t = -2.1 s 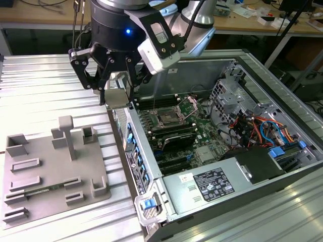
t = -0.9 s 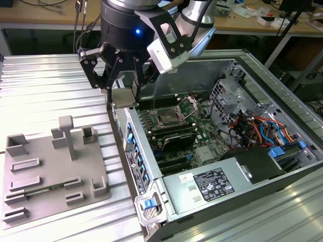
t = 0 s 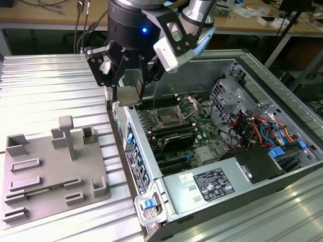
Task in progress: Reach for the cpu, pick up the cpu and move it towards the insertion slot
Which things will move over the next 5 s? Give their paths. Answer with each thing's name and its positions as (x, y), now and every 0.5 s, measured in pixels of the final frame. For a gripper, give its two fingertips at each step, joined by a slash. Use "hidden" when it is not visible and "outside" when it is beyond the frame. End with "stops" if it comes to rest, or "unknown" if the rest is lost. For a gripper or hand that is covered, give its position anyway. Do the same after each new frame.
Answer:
square silver CPU: (128, 96) (131, 95) (134, 95) (138, 95) (142, 94) (146, 94) (149, 94) (151, 93) (153, 93) (156, 93) (158, 93)
gripper: (137, 98)/(115, 101) (139, 98)/(117, 101) (143, 97)/(121, 100) (146, 97)/(125, 100) (149, 97)/(128, 99) (154, 96)/(133, 99) (157, 96)/(137, 98) (159, 95)/(139, 98) (161, 95)/(141, 98) (163, 95)/(143, 97) (165, 95)/(145, 97)

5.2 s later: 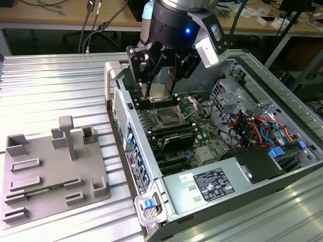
square silver CPU: (158, 93) (160, 92) (162, 92) (164, 92) (164, 92) (164, 92) (165, 92) (166, 92) (167, 92) stops
gripper: (166, 94)/(146, 97) (167, 94)/(148, 97) (170, 94)/(151, 96) (171, 94)/(152, 96) (171, 94)/(152, 96) (172, 94)/(153, 96) (172, 94)/(153, 96) (173, 94)/(154, 96) (174, 93)/(155, 96) stops

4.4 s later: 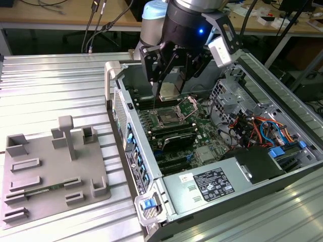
square silver CPU: (168, 92) (168, 92) (169, 91) (169, 91) (170, 91) (171, 90) (173, 90) (174, 89) (176, 88) (178, 88) (181, 87)
gripper: (175, 93)/(156, 96) (176, 93)/(157, 96) (176, 93)/(157, 95) (176, 93)/(157, 95) (176, 93)/(158, 95) (176, 92)/(157, 94) (177, 90)/(159, 92) (180, 89)/(162, 91) (182, 89)/(164, 91) (183, 89)/(166, 91) (186, 89)/(168, 91)

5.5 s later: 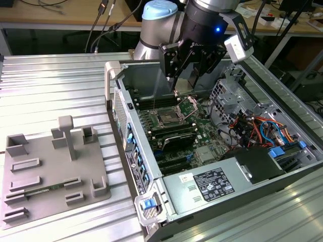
square silver CPU: (183, 87) (184, 87) (184, 86) (185, 86) (186, 86) (188, 86) (190, 86) (193, 86) (195, 85) stops
gripper: (188, 88)/(171, 91) (188, 88)/(171, 91) (188, 88)/(171, 91) (189, 88)/(172, 90) (191, 88)/(174, 90) (193, 88)/(176, 90) (195, 88)/(178, 90) (197, 87)/(181, 89) (200, 87)/(184, 89) stops

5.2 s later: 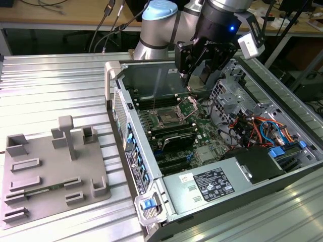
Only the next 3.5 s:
square silver CPU: (195, 83) (193, 81) (191, 79) (189, 76) (188, 75) (187, 74) (186, 72) (185, 71)
gripper: (200, 85)/(184, 87) (199, 83)/(183, 85) (196, 80)/(181, 82) (194, 77)/(179, 79) (192, 76)/(177, 77) (192, 76)/(177, 77) (191, 74)/(176, 75) (190, 73)/(175, 74)

